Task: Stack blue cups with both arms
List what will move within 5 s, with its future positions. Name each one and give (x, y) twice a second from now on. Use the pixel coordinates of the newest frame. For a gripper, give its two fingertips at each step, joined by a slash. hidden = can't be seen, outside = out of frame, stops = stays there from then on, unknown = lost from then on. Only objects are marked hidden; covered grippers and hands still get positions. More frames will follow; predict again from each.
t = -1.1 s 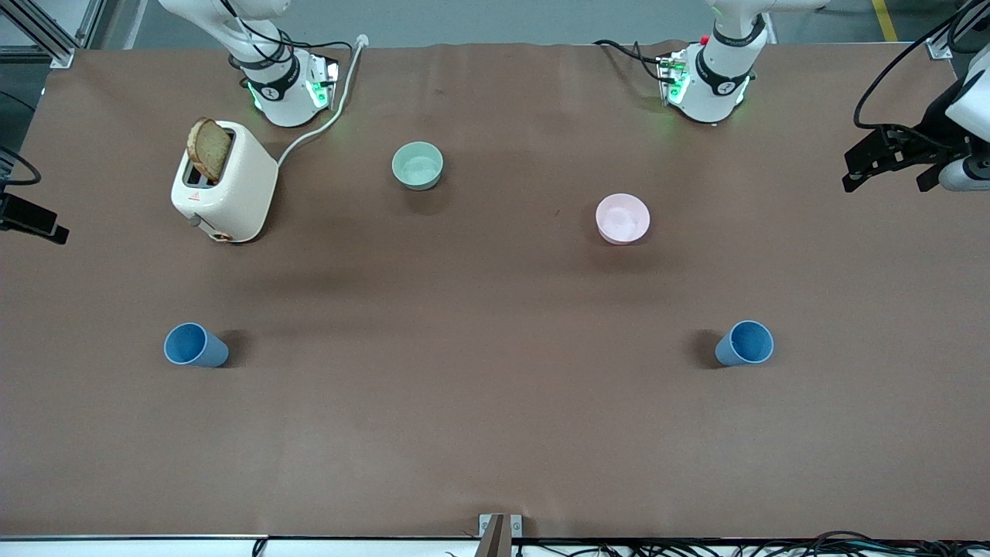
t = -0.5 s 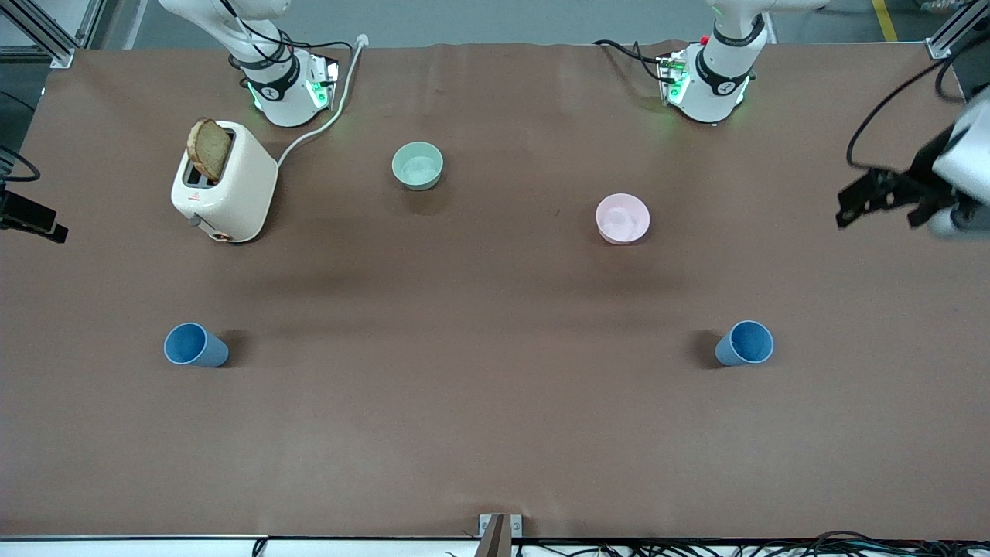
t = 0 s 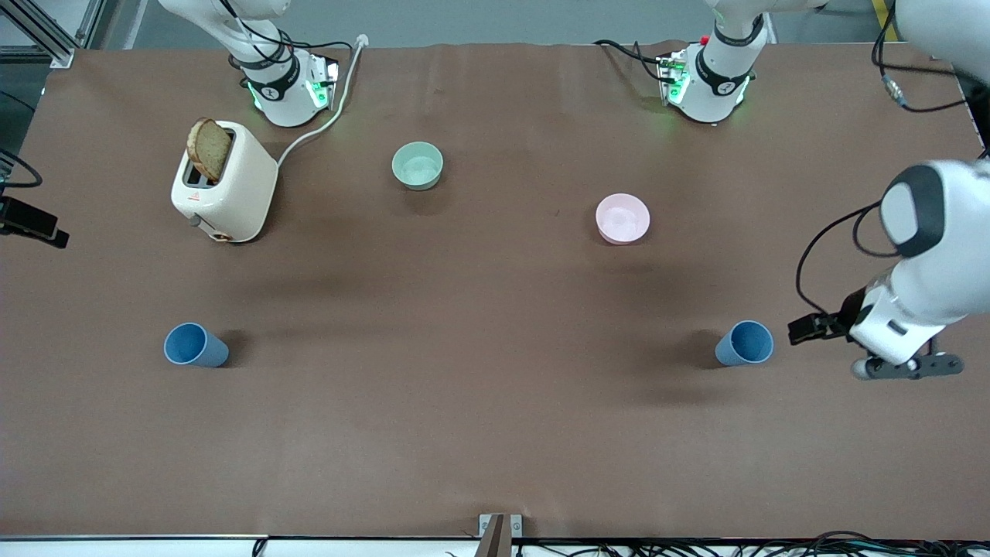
blue cup: (195, 345) (195, 345) (195, 345) (195, 347) (190, 352) (205, 344) (320, 303) (435, 263) (476, 259) (485, 270) (491, 275)
blue cup: (744, 344) (744, 344) (744, 344) (712, 343) (610, 327) (508, 294) (500, 294) (491, 294) stops
robot's left gripper: (792, 341)/(843, 338) (759, 346)/(796, 344) (756, 344)/(772, 343) (753, 348)/(755, 348) (625, 320)/(627, 319) (512, 286)/(514, 285) (498, 287)/(508, 283) (575, 305)/(618, 282) (777, 280)/(834, 264) (864, 194)/(933, 192) (837, 172)/(904, 171)
robot's right gripper: outside/(64, 243) (87, 320)/(138, 324) (132, 346)/(179, 344) (151, 350)/(184, 349) (167, 352)/(170, 352) (152, 353)/(155, 353) (277, 325)/(280, 326) (420, 261)/(423, 261) (463, 267)/(465, 267) (463, 276)/(465, 276) (469, 272)/(472, 273)

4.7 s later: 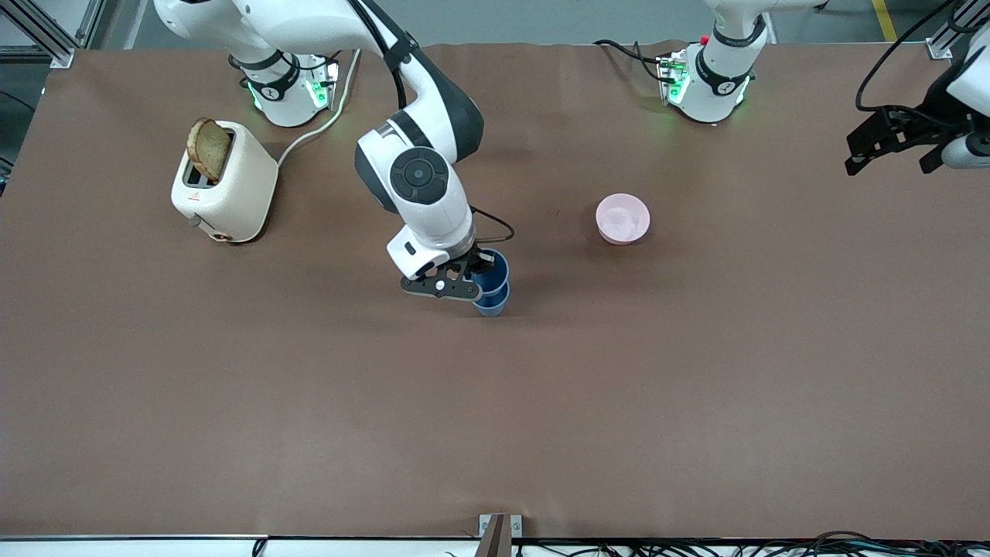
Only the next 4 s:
robot's left gripper: (850, 170)/(918, 169) (829, 172)/(896, 172) (825, 174)/(891, 173) (824, 174)/(891, 173) (824, 175)/(890, 174) (823, 175)/(889, 174) (825, 176)/(891, 175) stops
robot's right gripper: (465, 273)/(467, 273) (469, 273)/(472, 273) (468, 274)/(471, 275) (453, 274)/(481, 277) (357, 265)/(407, 279) (193, 236)/(243, 259) (31, 212)/(86, 224) (25, 198)/(88, 206) (7, 188)/(74, 196)

